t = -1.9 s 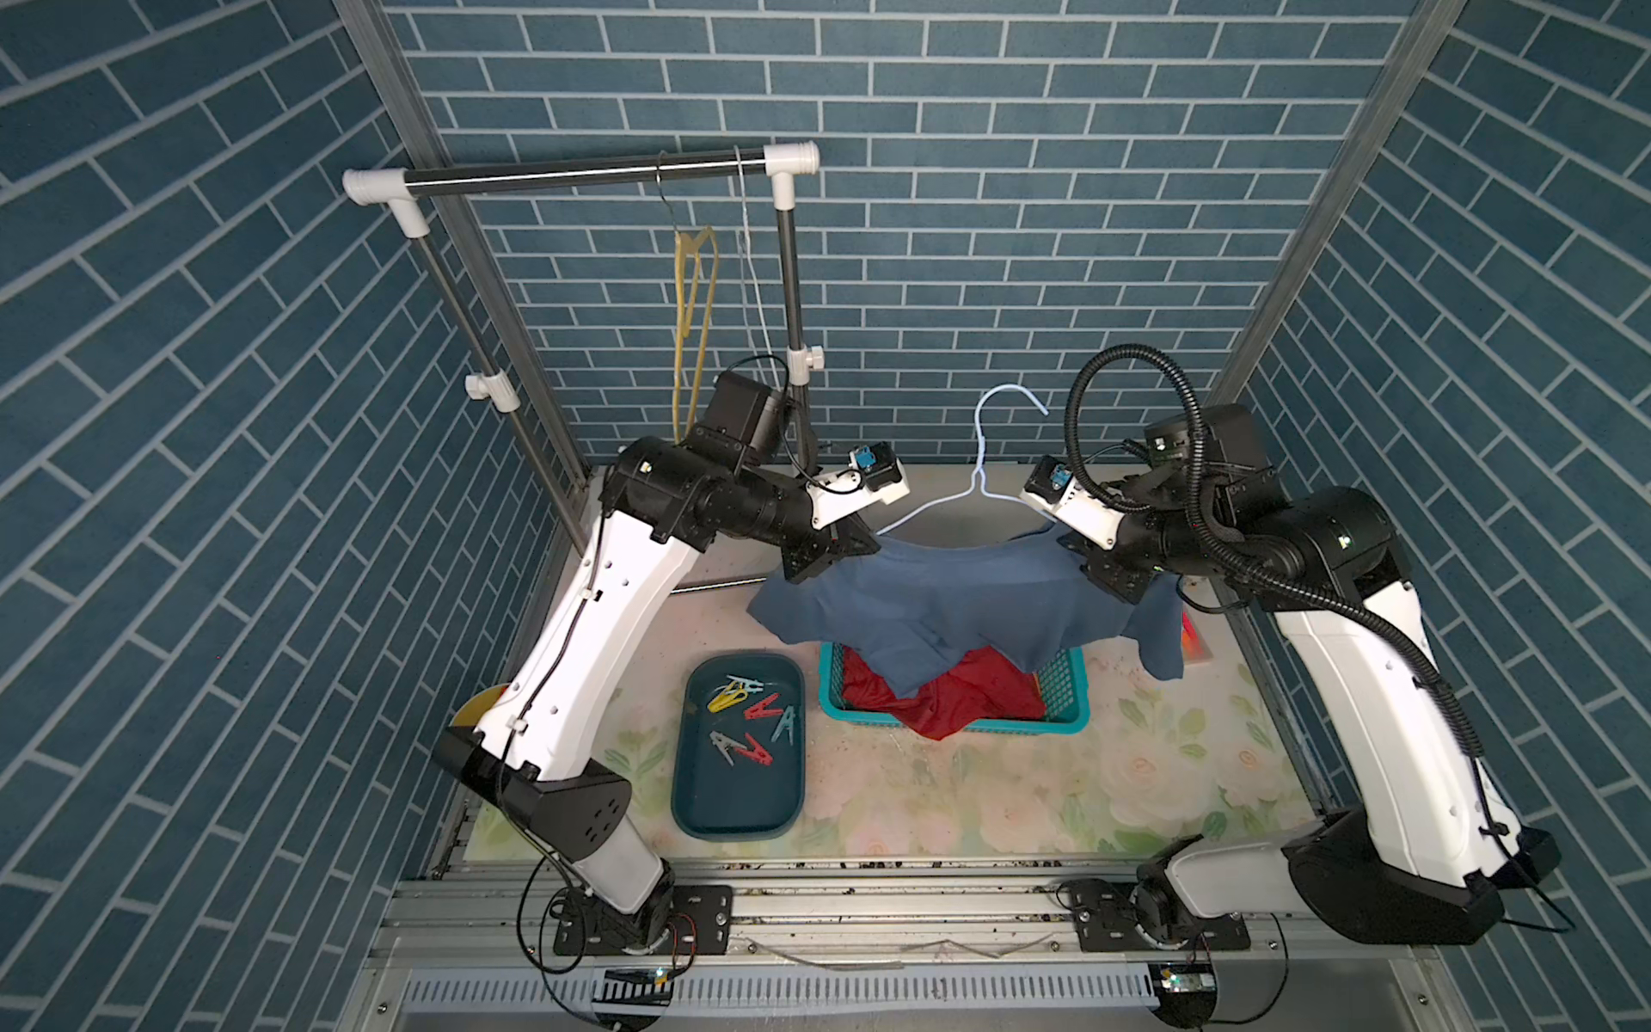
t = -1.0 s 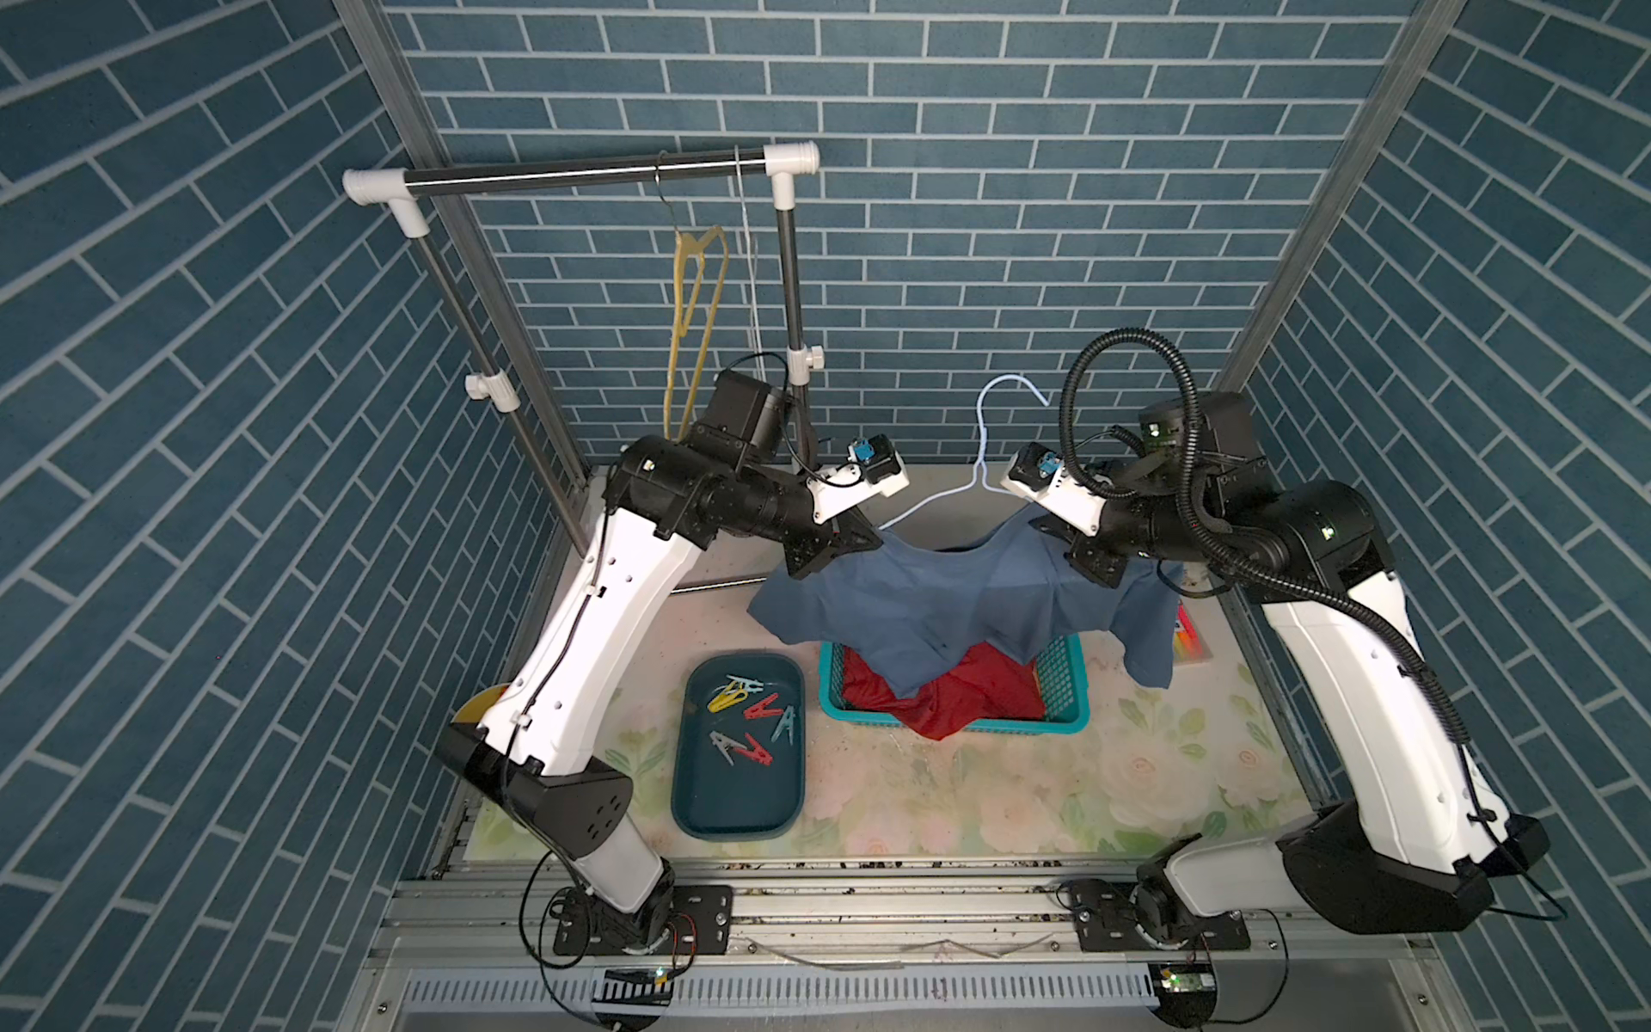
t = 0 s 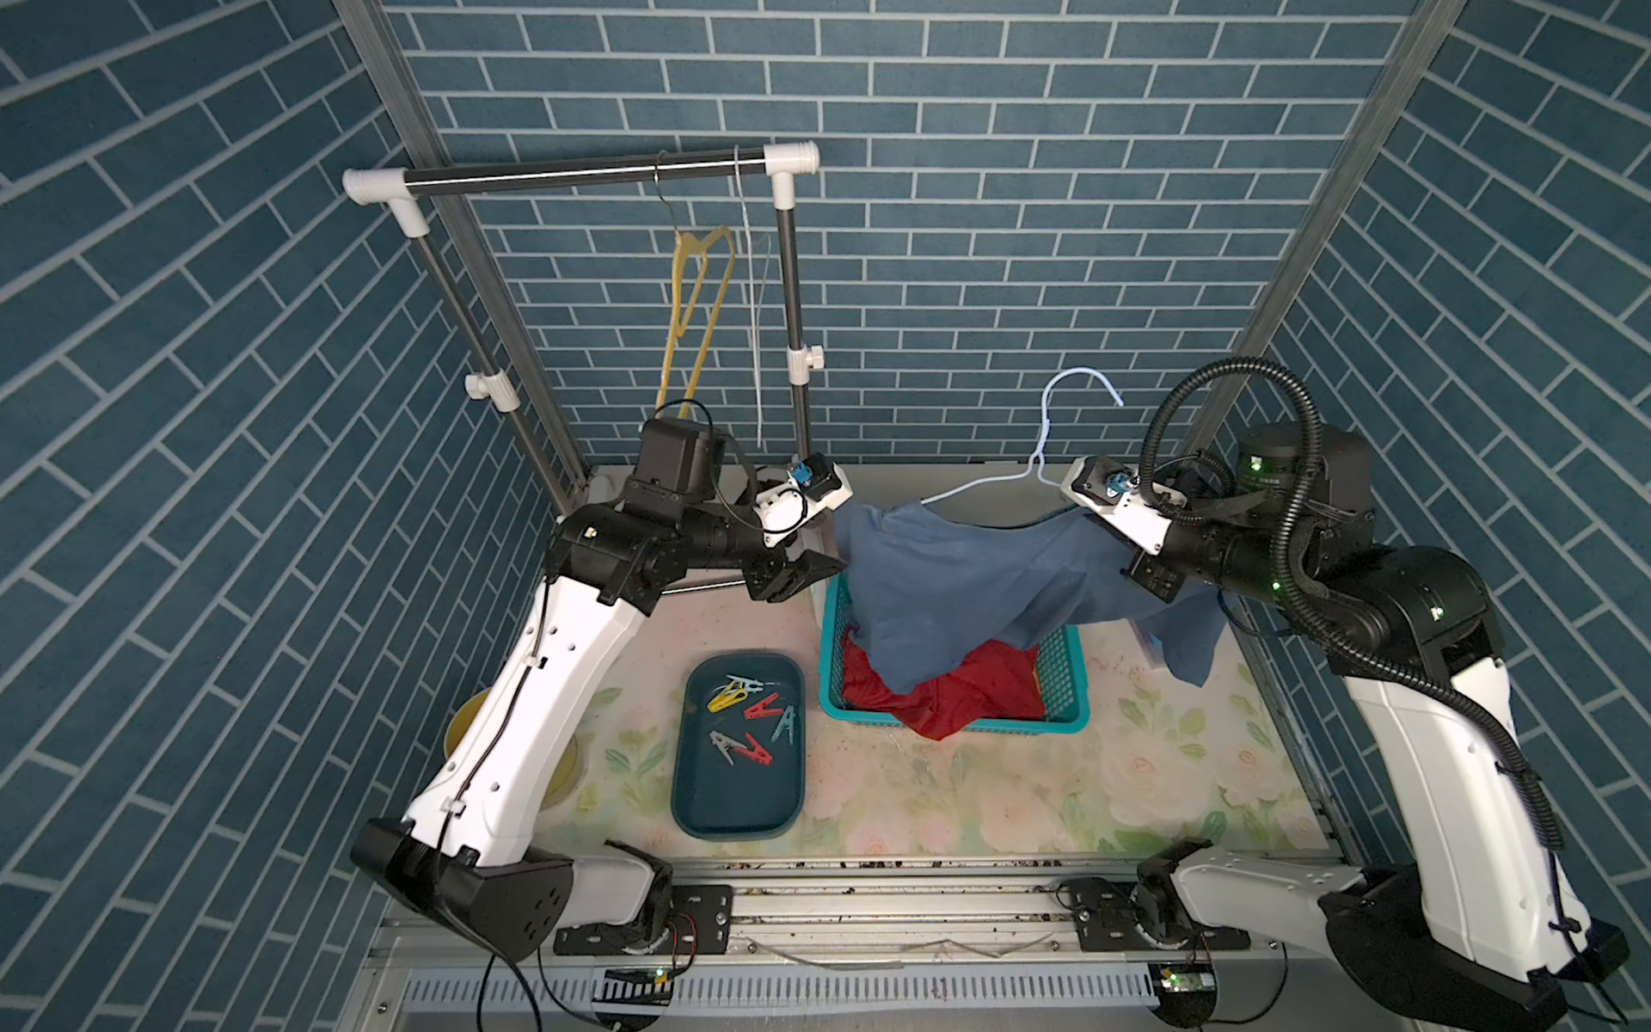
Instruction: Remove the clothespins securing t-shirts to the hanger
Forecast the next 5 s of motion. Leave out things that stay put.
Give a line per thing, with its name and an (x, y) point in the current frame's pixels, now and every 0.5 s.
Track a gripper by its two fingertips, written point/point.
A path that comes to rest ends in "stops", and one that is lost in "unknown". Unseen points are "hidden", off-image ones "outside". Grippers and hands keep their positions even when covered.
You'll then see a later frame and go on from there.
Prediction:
blue t-shirt: (1001, 586) (975, 596) (979, 581) (974, 566) (983, 554) (1012, 540) (1015, 559) (1019, 555) (1025, 551) (1038, 552) (1062, 553)
light blue wire hanger: (1032, 488) (1029, 503) (1044, 484) (1058, 470) (1062, 455) (1069, 437) (1062, 460) (1067, 452) (1066, 434) (1058, 416) (1030, 410)
left gripper: (843, 560)/(838, 570) (849, 550)/(843, 560) (832, 543)/(826, 553) (805, 525)/(800, 536) (802, 513)/(797, 523) (837, 527)/(832, 538) (838, 511)/(833, 521) (850, 501)/(845, 511) (854, 506)/(849, 517) (845, 519)/(839, 531) (835, 517)/(819, 538)
right gripper: (1104, 534)/(1109, 544) (1109, 544)/(1114, 555) (1116, 531)/(1121, 542) (1129, 523)/(1135, 533) (1137, 511)/(1142, 521) (1148, 498)/(1153, 508) (1144, 518)/(1149, 528) (1146, 511)/(1151, 521) (1144, 494)/(1149, 504) (1136, 474)/(1141, 485) (1108, 453)/(1113, 464)

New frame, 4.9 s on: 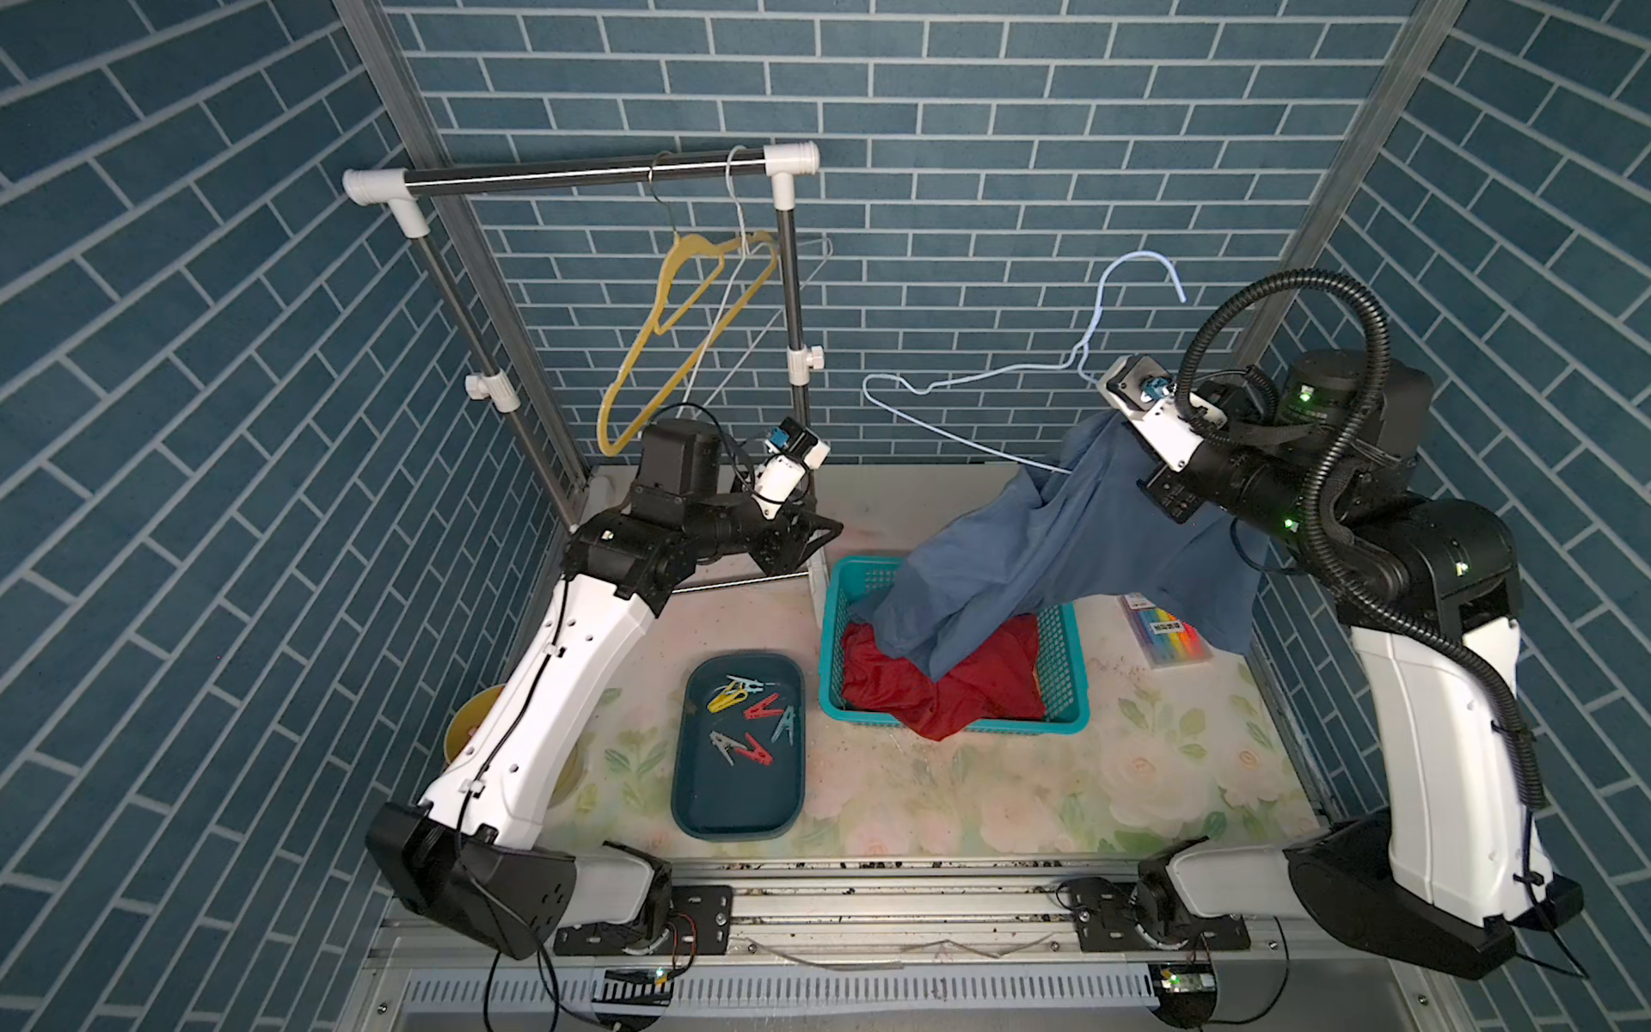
blue t-shirt: (1073, 550) (1015, 569) (982, 584) (975, 594) (968, 605) (961, 612) stops
light blue wire hanger: (1050, 400) (951, 451) (889, 498) (871, 505) (853, 511) (835, 526) (814, 550) (776, 572) (721, 589) (667, 607) (592, 493)
left gripper: (841, 521)/(831, 539) (812, 502)/(775, 534) (835, 508)/(815, 524) (818, 509)/(803, 523) (801, 510)/(791, 522) (792, 520)/(784, 531) (782, 540)/(775, 552) (758, 561)/(750, 574) (724, 582)/(715, 596) (690, 603)/(680, 618) (626, 520)/(618, 536)
right gripper: (1130, 451)/(1135, 462) (1021, 461)/(1026, 472) (958, 497)/(963, 507) (969, 520)/(976, 531) (981, 543)/(988, 555) (1010, 575)/(1020, 591) (1035, 589)/(1052, 609) (1035, 578)/(1057, 597) (1026, 563)/(1051, 579) (1017, 548)/(1045, 562) (1045, 525)/(1073, 533)

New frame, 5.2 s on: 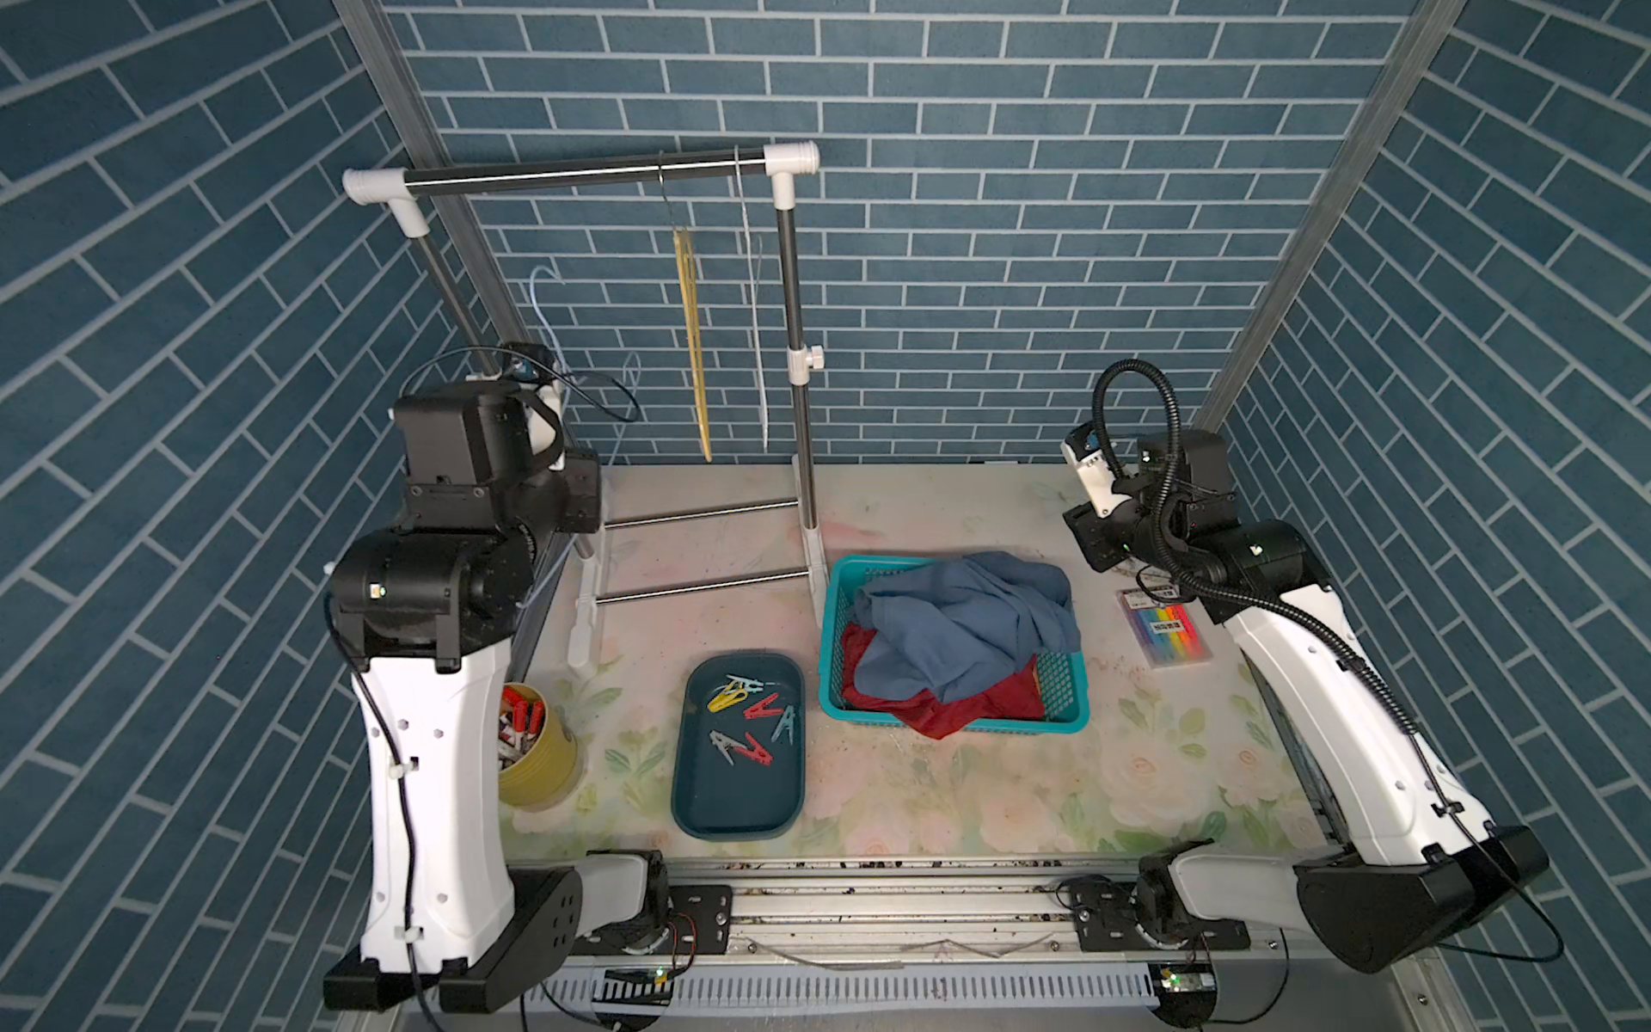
light blue wire hanger: (557, 413) (616, 317) (619, 297) (628, 305) (631, 309) (638, 310) (659, 308) stops
white wire hanger: (753, 302) (761, 302) (764, 302) (768, 302) (769, 302) stops
left gripper: (593, 459)/(586, 475) (632, 359)/(624, 374) (629, 330)/(622, 346) (642, 332)/(635, 348) (664, 366)/(627, 371) (687, 533)/(649, 544) (691, 588)/(660, 599) (700, 602)/(671, 611) (714, 611)/(685, 619) stops
right gripper: (1065, 513)/(1094, 519) (1071, 513)/(1099, 519) (1068, 506)/(1096, 511) (1066, 504)/(1094, 509) (1068, 511)/(1102, 508) (1113, 555)/(1147, 558) (1135, 579)/(1165, 586) (1131, 586)/(1159, 594) (1115, 586)/(1144, 596) (1117, 592)/(1145, 602) (1100, 617)/(1129, 628)

